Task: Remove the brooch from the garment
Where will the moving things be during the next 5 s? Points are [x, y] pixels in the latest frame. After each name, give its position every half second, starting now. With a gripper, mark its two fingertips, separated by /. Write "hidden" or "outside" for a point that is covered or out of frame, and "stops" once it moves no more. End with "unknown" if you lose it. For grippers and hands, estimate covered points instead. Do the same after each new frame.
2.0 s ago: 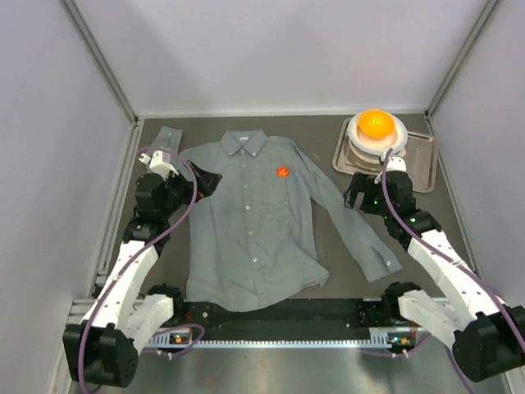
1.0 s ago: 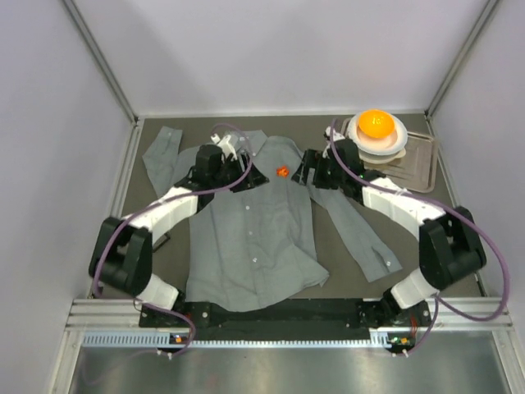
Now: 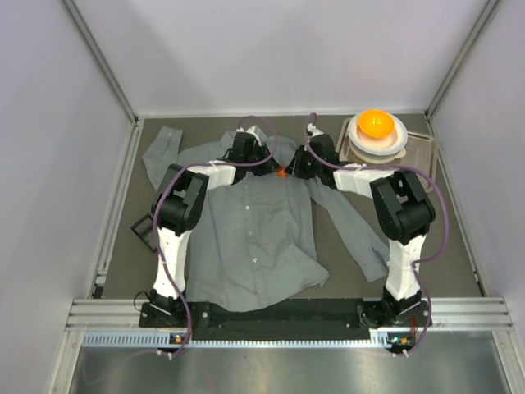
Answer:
robot's left gripper: [277, 168]/[280, 167] [280, 168]/[283, 166] [283, 166]/[286, 165] [282, 167]/[286, 166] [279, 169]/[287, 166] [276, 172]/[283, 170] [275, 173]/[282, 171] [269, 179]/[279, 175] [270, 181]/[275, 177] [270, 183]/[276, 171] [273, 180]/[277, 165]

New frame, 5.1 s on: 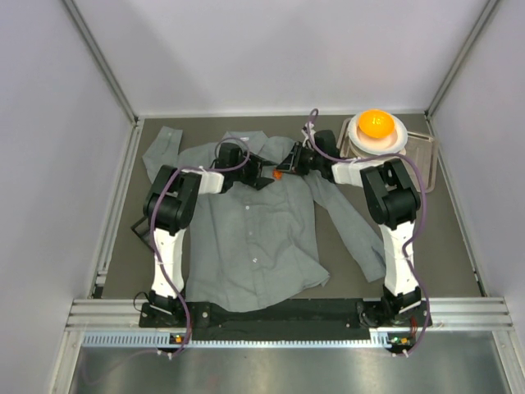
robot's left gripper: [273, 179]/[277, 164] [275, 178]/[278, 165] [276, 174]/[278, 169] [275, 180]/[279, 169] [274, 181]/[280, 166] [279, 181]/[284, 167] [277, 185]/[286, 170] [275, 179]/[288, 168] [275, 180]/[288, 171] stops
robot's right gripper: [276, 169]/[278, 170] [274, 171]/[277, 172] [274, 172]/[278, 173] [275, 172]/[280, 173] [274, 173]/[280, 174] [277, 174]/[286, 175] [296, 160]/[305, 161] stops

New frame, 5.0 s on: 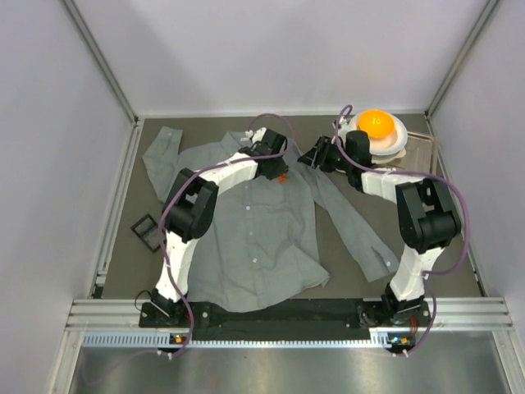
robot's left gripper: [281, 174]/[285, 172] [283, 171]/[285, 170] [285, 170]/[286, 170] [279, 183]/[279, 183] [275, 186]/[275, 186] [269, 185]/[280, 178] [274, 183]/[282, 177] [276, 182]/[281, 179] [278, 180]/[279, 179] stops
robot's right gripper: [299, 159]/[308, 161] [299, 160]/[307, 162] [294, 164]/[301, 166] [289, 169]/[292, 170] [282, 174]/[285, 175] [283, 174]/[286, 175] [284, 173]/[285, 173] [286, 174]/[287, 175] [285, 175]/[286, 175] [282, 174]/[283, 174] [281, 176]/[281, 176]

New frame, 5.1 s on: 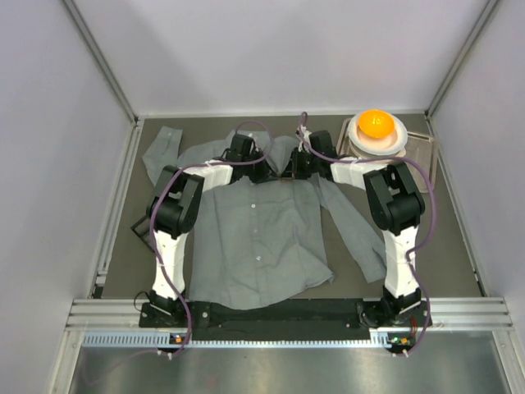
orange leaf-shaped brooch: [285, 179] [283, 179] [282, 179] [281, 179] [281, 178] [281, 177] [276, 173] [269, 170] [263, 166] [266, 172] [276, 190]
robot's left gripper: [277, 177]/[277, 177] [277, 178]/[277, 178] [277, 178]/[277, 178] [277, 178]/[277, 178] [276, 177]/[276, 177] [275, 177]/[275, 177] [270, 171]/[270, 171] [261, 171]/[261, 171] [258, 164]/[258, 164] [254, 164]/[254, 164] [268, 188]/[268, 188]
robot's right gripper: [281, 177]/[281, 177] [282, 175]/[282, 175] [282, 175]/[282, 175] [282, 174]/[282, 174] [280, 173]/[286, 173] [282, 166]/[291, 167] [285, 164]/[294, 165] [287, 165]/[295, 166] [288, 164]/[296, 164] [294, 168]/[304, 169] [294, 197]/[304, 193]

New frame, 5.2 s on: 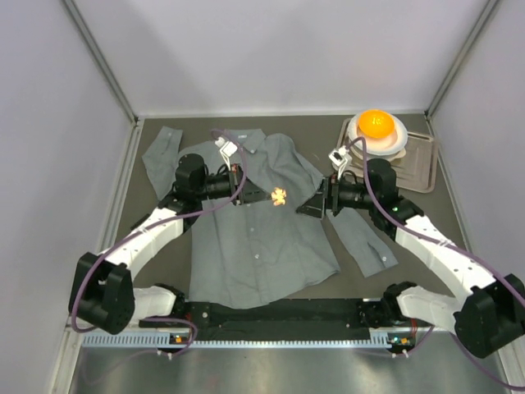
orange leaf-shaped brooch: [279, 196] [283, 209] [282, 213] [282, 213] [282, 213] [282, 213] [283, 213] [281, 215] [253, 218] [246, 221] [244, 222]
robot's left gripper: [271, 196]/[271, 196] [275, 208]/[275, 208] [276, 211]/[276, 211] [276, 210]/[276, 210] [276, 210]/[276, 210] [276, 210]/[276, 210] [275, 209]/[275, 209] [275, 212]/[275, 212] [246, 218]/[246, 218] [238, 222]/[238, 222] [238, 224]/[238, 224]
robot's right gripper: [295, 209]/[305, 203] [288, 215]/[292, 209] [283, 212]/[286, 209] [283, 211]/[287, 207] [281, 209]/[282, 207] [280, 208]/[280, 207] [277, 206]/[278, 205] [279, 211]/[286, 205] [270, 235]/[285, 216] [251, 239]/[258, 219] [248, 227]/[250, 220]

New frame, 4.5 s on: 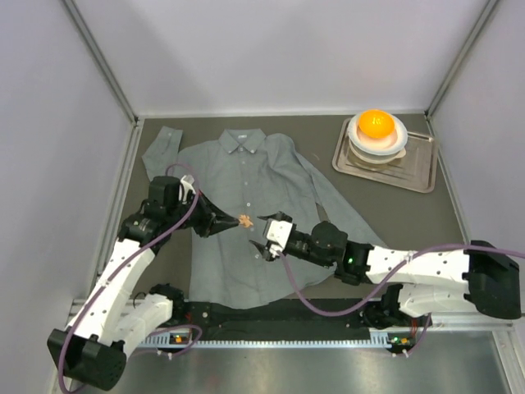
orange leaf-shaped brooch: [245, 221] [244, 221] [243, 221] [242, 219] [240, 218] [232, 218] [196, 214] [162, 231] [156, 232] [154, 233] [152, 234]
robot's left gripper: [238, 222]/[238, 222] [238, 224]/[238, 224] [237, 222]/[237, 222] [236, 221]/[236, 221] [234, 221]/[235, 217] [211, 210]/[222, 195] [186, 196]/[203, 193] [186, 200]/[205, 198] [190, 190]/[210, 186] stops
robot's right gripper: [250, 238]/[257, 218] [248, 226]/[250, 220] [249, 224]/[249, 222] [247, 221]/[248, 219] [246, 220]/[246, 220] [240, 224]/[240, 224] [193, 216]/[193, 216] [164, 230]/[164, 230] [161, 235]/[161, 235] [157, 235]/[157, 235] [157, 237]/[157, 237]

